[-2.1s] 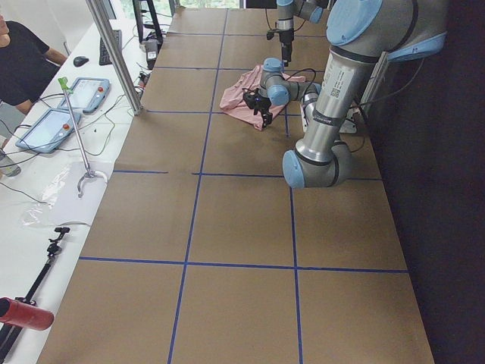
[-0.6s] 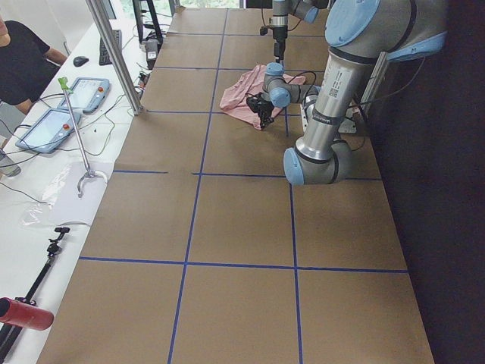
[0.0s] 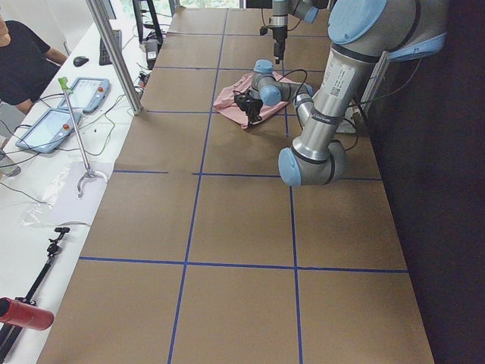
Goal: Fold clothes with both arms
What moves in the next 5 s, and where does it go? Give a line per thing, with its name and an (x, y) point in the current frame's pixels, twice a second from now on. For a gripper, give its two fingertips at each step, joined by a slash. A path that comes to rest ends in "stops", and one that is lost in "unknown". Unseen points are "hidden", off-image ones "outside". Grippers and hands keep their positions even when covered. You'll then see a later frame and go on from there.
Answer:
pink cloth garment: (250, 99) (245, 102) (237, 106) (226, 111) stops
robot's left gripper: (250, 126)/(250, 126) (224, 125)/(224, 125) (192, 121)/(192, 121) (178, 123)/(178, 123) (179, 126)/(178, 118) (212, 124)/(207, 109) (260, 130)/(250, 118) (281, 133)/(270, 123) (278, 135)/(267, 126) (276, 135)/(267, 128) (273, 132)/(271, 129)
robot's right gripper: (277, 65)/(281, 61) (275, 64)/(279, 60) (270, 67)/(274, 63) (264, 71)/(269, 67) (262, 71)/(267, 67) (259, 69)/(264, 65) stops

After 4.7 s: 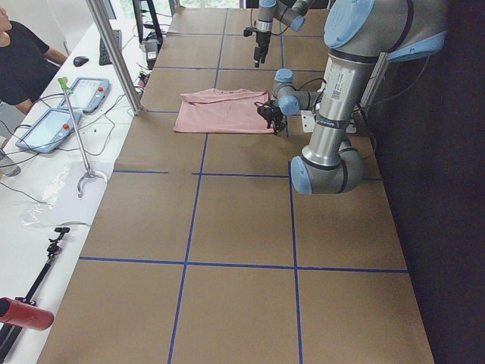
robot's left gripper: (275, 134)/(269, 128) (271, 130)/(271, 130) (269, 127)/(269, 127) (267, 125)/(266, 124) stops
robot's right gripper: (257, 68)/(262, 64) (257, 68)/(262, 64) (257, 72)/(263, 67) (258, 88)/(264, 80) (260, 98)/(266, 90) (255, 100)/(262, 92) (254, 101)/(262, 93) (256, 102)/(263, 94) (257, 102)/(264, 93) stops

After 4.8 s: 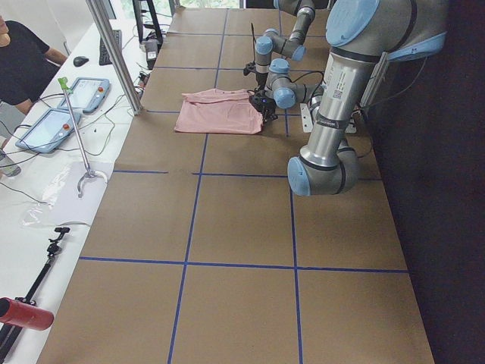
pink cloth garment: (221, 111) (222, 111) (223, 111) (228, 111) (236, 111) (244, 111) (240, 112) (232, 112) (226, 112) stops
robot's left gripper: (264, 123)/(264, 123) (264, 123)/(264, 123) (264, 123)/(264, 122) (273, 119)/(273, 119) (290, 115)/(290, 115) (292, 115)/(292, 114) (272, 112)/(271, 112) (260, 114)/(260, 113) (221, 116)/(221, 115) (194, 126)/(189, 114) (195, 124)/(189, 109)
robot's right gripper: (260, 102)/(265, 96) (262, 100)/(264, 99) (262, 99)/(263, 98) (264, 97)/(264, 96) (275, 90)/(275, 90) (274, 88)/(274, 87) (256, 87)/(257, 87) (245, 92)/(245, 92) (218, 94)/(219, 93) (190, 92)/(198, 89) (182, 79)/(191, 74)

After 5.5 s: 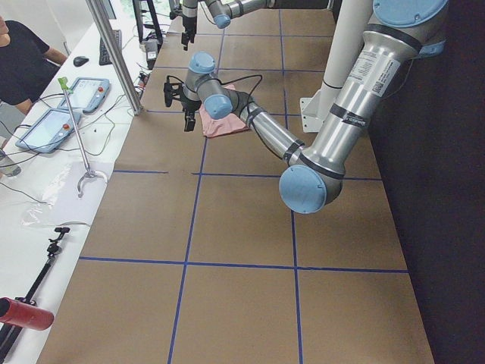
robot's left gripper: (186, 132)/(185, 114) (171, 166)/(177, 146) (168, 207)/(183, 188) (178, 243)/(193, 221) (182, 261)/(196, 237) (187, 264)/(200, 240) (189, 266)/(202, 242) stops
robot's right gripper: (187, 50)/(193, 43) (216, 24)/(217, 18) (238, 10)/(236, 4) (241, 6)/(240, 1) (239, 4)/outside (239, 5)/(239, 0) stops

